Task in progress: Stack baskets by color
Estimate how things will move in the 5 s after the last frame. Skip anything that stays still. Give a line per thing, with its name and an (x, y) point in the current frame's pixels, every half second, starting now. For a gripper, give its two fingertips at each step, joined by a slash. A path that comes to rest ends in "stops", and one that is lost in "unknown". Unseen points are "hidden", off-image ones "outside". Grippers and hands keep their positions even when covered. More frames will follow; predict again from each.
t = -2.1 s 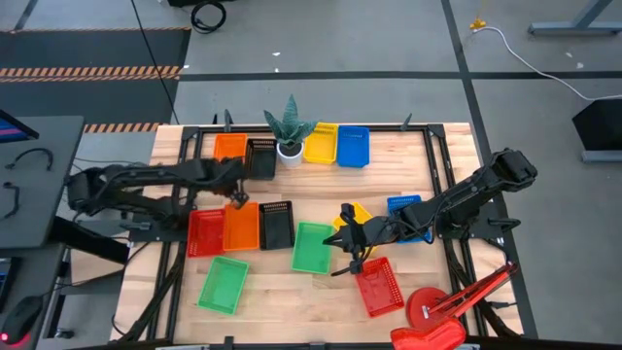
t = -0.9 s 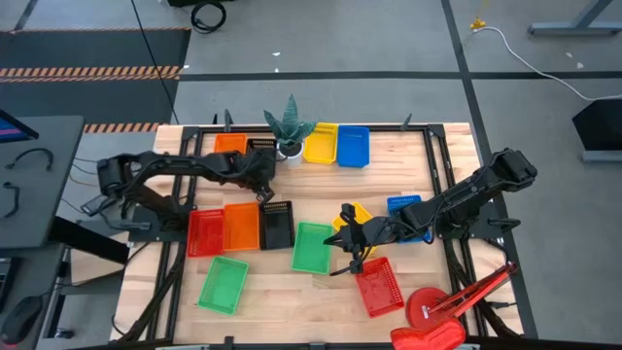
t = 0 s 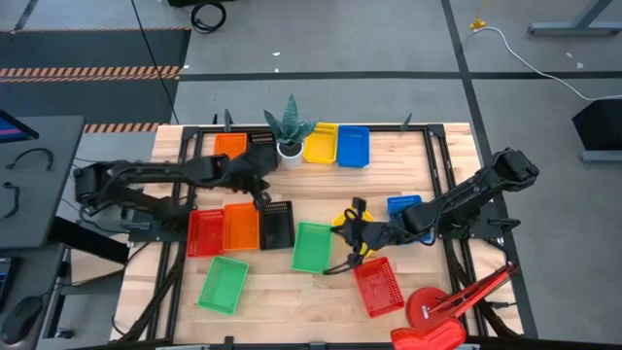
green plastic basket: (313, 248) (313, 248) (313, 248) (313, 248) (313, 248) (313, 240) (313, 224) (314, 201) (313, 186) stops
robot's left gripper: (269, 187)/(269, 188) (277, 203)/(277, 204) (277, 207)/(277, 208) (277, 207)/(277, 208) (282, 204)/(282, 205) (281, 204)/(282, 205) (282, 207)/(282, 207) (280, 218)/(281, 218) (278, 231)/(278, 232) stops
robot's right gripper: (330, 230)/(330, 230) (372, 242)/(373, 240) (383, 258)/(381, 248) (340, 272)/(338, 261) (313, 284)/(311, 272) (311, 280)/(309, 266) (313, 267)/(313, 266) (312, 258)/(312, 249) (309, 247)/(308, 237) (307, 210)/(307, 196) (311, 207)/(310, 206)

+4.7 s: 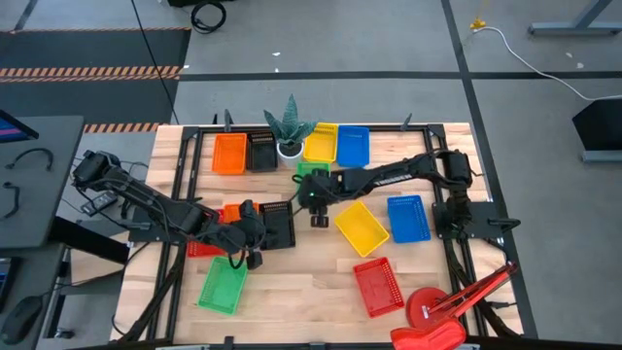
green plastic basket: (313, 184) (314, 184) (346, 172) (378, 161) (395, 157) (393, 151) (391, 145) (391, 145) (388, 147) stops
robot's right gripper: (308, 208)/(308, 199) (312, 209)/(312, 208) (335, 178)/(335, 178) (373, 170)/(373, 169) (389, 174)/(389, 174) (384, 166)/(383, 165) (381, 165)/(381, 159) (370, 146)/(372, 143) (384, 138)/(384, 138) (370, 143)/(370, 143) (366, 142)/(366, 142)

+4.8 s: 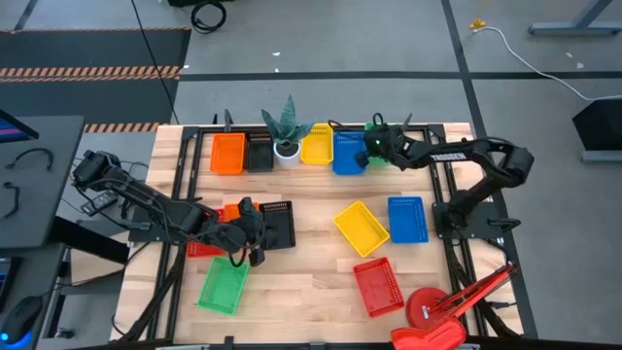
green plastic basket: (382, 145) (388, 145) (395, 145) (394, 145) (384, 145) (383, 144) (384, 144) (385, 144) (385, 144) (383, 146) (379, 149)
robot's right gripper: (367, 141)/(367, 141) (360, 153)/(360, 153) (371, 145)/(371, 145) (390, 143)/(390, 143) (376, 153)/(376, 153) (369, 151)/(369, 151) (346, 180)/(346, 180) (349, 167)/(349, 167) (352, 156)/(352, 156) (377, 154)/(377, 154) (368, 155)/(368, 155)

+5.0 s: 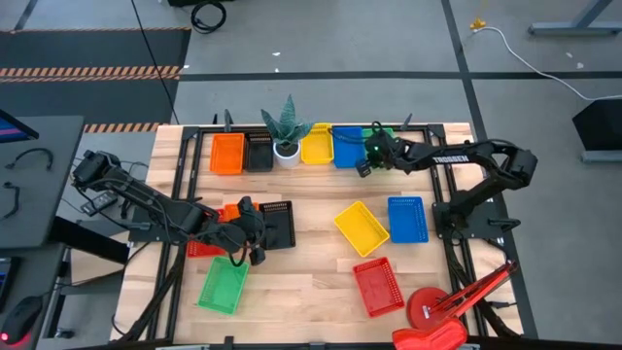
red plastic basket: (378, 287) (378, 287) (378, 287) (378, 287) (376, 287) (357, 278) (334, 219) (395, 139) (417, 140) (420, 145) (416, 152)
robot's right gripper: (368, 155)/(368, 155) (351, 170)/(351, 170) (328, 236)/(328, 236) (369, 308)/(365, 298) (391, 319)/(386, 304) (371, 316)/(370, 315) (337, 242)/(337, 242) (394, 167)/(394, 166) (416, 165)/(416, 164) (417, 168)/(417, 168) (416, 174)/(416, 174)

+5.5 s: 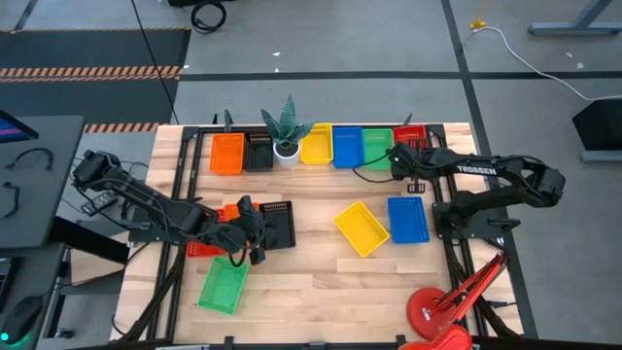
yellow plastic basket: (362, 228) (362, 228) (362, 228) (362, 228) (362, 228) (350, 218) (335, 205) (320, 192) (324, 152) (318, 132) (316, 131)
robot's left gripper: (278, 225)/(278, 226) (278, 225)/(278, 226) (278, 225)/(278, 226) (278, 225)/(278, 226) (278, 225)/(278, 226) (278, 225)/(278, 226) (277, 229)/(277, 230) (271, 237)/(271, 238) stops
robot's right gripper: (411, 166)/(411, 162) (411, 161)/(412, 151) (399, 156)/(402, 146) (360, 202)/(360, 192) (373, 258)/(369, 248) (375, 253)/(371, 245) (352, 249)/(351, 248) (329, 212)/(329, 211) (331, 170)/(331, 170) (325, 150)/(325, 150) (321, 148)/(321, 148)

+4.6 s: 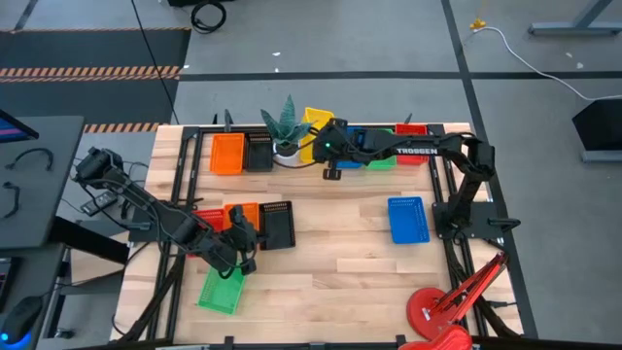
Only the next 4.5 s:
yellow plastic basket: (316, 129) (316, 131) (317, 133) (319, 135) (319, 136) (320, 137) stops
robot's right gripper: (323, 149)/(323, 148) (321, 149)/(321, 148) (321, 154)/(321, 152) (321, 158)/(322, 150) (314, 159)/(315, 154) (311, 149)/(311, 148) (311, 147)/(311, 146) (310, 148)/(310, 148) (304, 150)/(305, 149) (310, 149)/(310, 149)

